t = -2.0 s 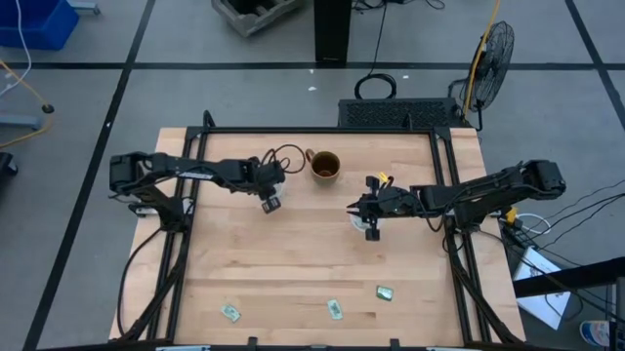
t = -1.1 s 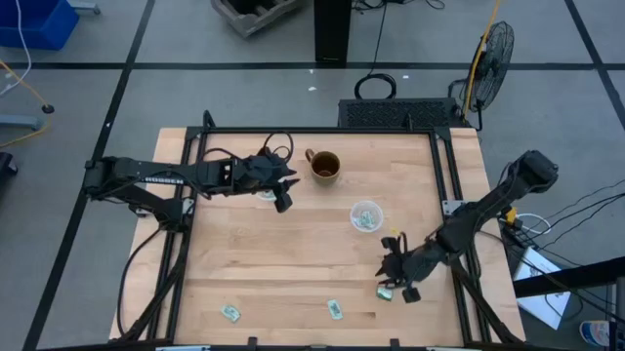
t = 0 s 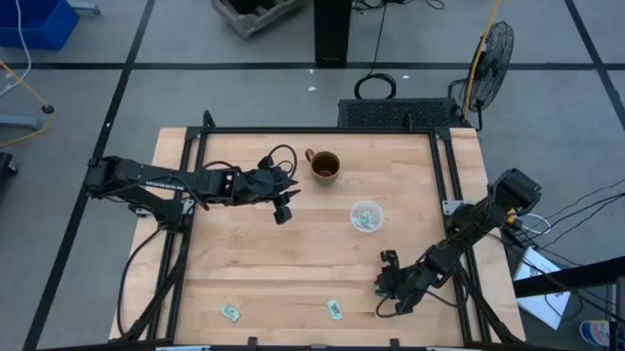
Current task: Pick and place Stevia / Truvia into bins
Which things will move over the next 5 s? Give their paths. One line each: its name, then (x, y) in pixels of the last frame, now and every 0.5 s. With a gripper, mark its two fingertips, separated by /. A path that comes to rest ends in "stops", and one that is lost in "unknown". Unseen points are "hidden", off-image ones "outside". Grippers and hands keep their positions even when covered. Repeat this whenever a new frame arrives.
robot's left gripper: (297, 182)/(300, 189) (298, 182)/(300, 189) (298, 182)/(300, 189) (297, 182)/(300, 189) (297, 182)/(300, 189) (289, 212)/(290, 219) (246, 275)/(249, 281) (240, 279)/(243, 284) (229, 299)/(231, 306) (227, 301)/(227, 308) (237, 295)/(237, 296)
robot's right gripper: (379, 289)/(377, 282) (368, 261)/(368, 260) (364, 204)/(364, 202) (361, 214)/(361, 212) (361, 217)/(361, 212) (355, 215)/(355, 208) (355, 211)/(355, 205) (356, 211)/(356, 205) (355, 211)/(355, 205) (353, 210)/(353, 204) (347, 208)/(347, 202)

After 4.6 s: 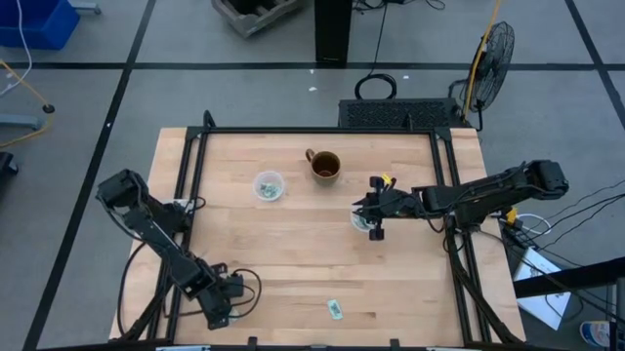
robot's left gripper: (226, 301)/(226, 307) (244, 285)/(244, 285) (262, 207)/(262, 207) (265, 182)/(265, 182) (271, 183)/(272, 185) (273, 176)/(274, 180) (299, 175)/(301, 178) (306, 191)/(307, 195) stops
robot's right gripper: (352, 210)/(352, 204) (347, 208)/(347, 202) (348, 209)/(348, 203) (353, 213)/(354, 207) (352, 219)/(352, 213) (352, 239)/(350, 232) (345, 273)/(342, 266) (338, 308)/(333, 298) (339, 313)/(333, 304) (333, 309)/(328, 301) (331, 300)/(326, 293)

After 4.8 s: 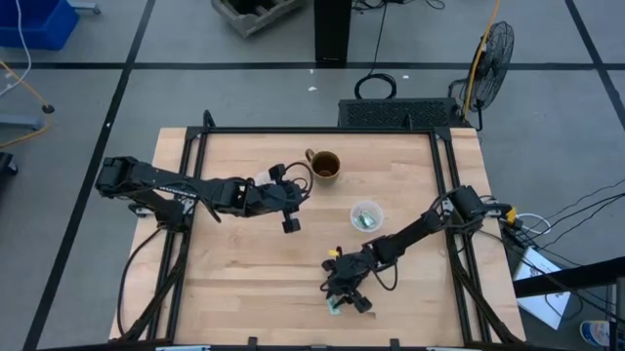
light teal sweetener packet: (333, 305) (327, 292) (326, 281) hidden hidden (366, 217) stops
robot's left gripper: (307, 191)/(308, 195) (307, 191)/(308, 195) (307, 191)/(308, 195) (307, 191)/(308, 195) (308, 191)/(309, 195) (310, 189)/(312, 194) (309, 190)/(310, 194) (271, 181)/(273, 185) (229, 177)/(232, 180) (238, 185)/(239, 189) (226, 181)/(227, 185)
robot's right gripper: (333, 306)/(327, 298) (327, 286)/(324, 283) (324, 275)/(324, 275) (335, 249)/(335, 249) (366, 209)/(366, 209) (365, 209)/(365, 207) (361, 211)/(361, 205) (380, 201)/(381, 196) (397, 206)/(397, 200) (394, 216)/(393, 211) (398, 215)/(397, 209)

